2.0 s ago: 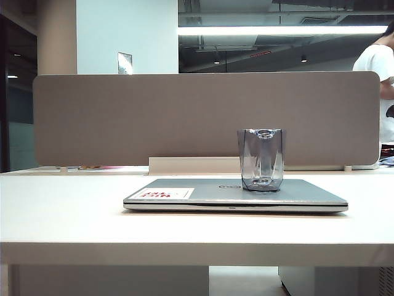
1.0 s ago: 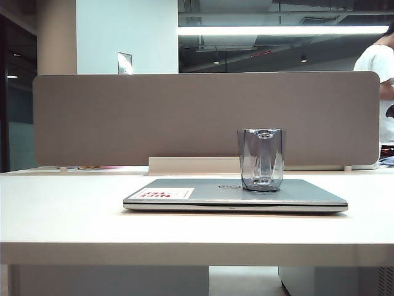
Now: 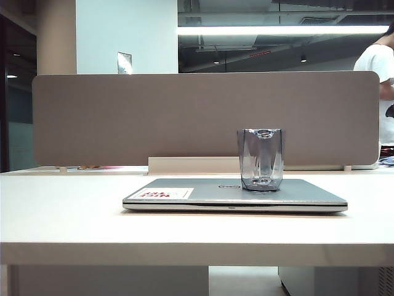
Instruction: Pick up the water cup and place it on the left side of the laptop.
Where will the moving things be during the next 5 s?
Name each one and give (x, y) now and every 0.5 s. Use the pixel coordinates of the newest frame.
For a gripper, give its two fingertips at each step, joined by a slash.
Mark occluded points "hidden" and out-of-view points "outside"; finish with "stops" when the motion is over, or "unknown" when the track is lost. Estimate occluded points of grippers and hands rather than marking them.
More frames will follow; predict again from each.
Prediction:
clear plastic cup with handle: (262, 160) (262, 160) (262, 160) (262, 160) (262, 160) (262, 160) (262, 160) (257, 160) (250, 159) (244, 159) (243, 159)
robot's left gripper: outside outside (88, 20)/(89, 18) (173, 72)/(175, 71) (236, 119)/(238, 118) (282, 137)/(285, 137) (290, 151)/(292, 151) (266, 149)/(268, 149) (243, 163)/(245, 163) (215, 167)/(224, 168) (186, 161)/(206, 161)

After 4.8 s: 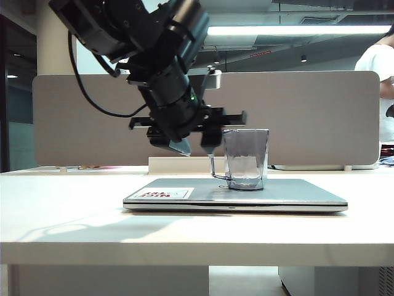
clear plastic cup with handle: (243, 159) (243, 159) (243, 159) (242, 159) (240, 160) (202, 124) (124, 129) (108, 155) (110, 170) stops
robot's left gripper: (191, 153)/(213, 154) (194, 163)/(213, 161) (201, 163)/(220, 160) (205, 161)/(220, 159) (211, 159)/(213, 159) (178, 122)/(181, 121) (99, 131)/(101, 131) (83, 154)/(85, 154) (85, 169)/(87, 169) (86, 170)/(88, 170) (80, 179)/(84, 179)

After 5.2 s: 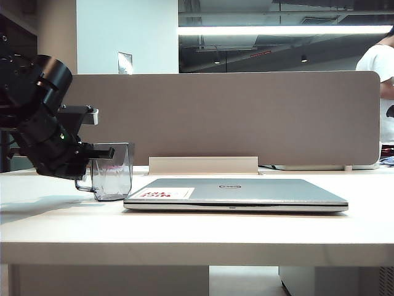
clear plastic cup with handle: (109, 171) (108, 171) (107, 171) (105, 172) (100, 172) stops
robot's left gripper: (79, 179)/(84, 180) (74, 176)/(84, 177) (68, 171)/(78, 172) (65, 162)/(75, 162) (61, 159)/(71, 161) (56, 162)/(65, 162) (55, 100)/(57, 100) outside outside outside outside

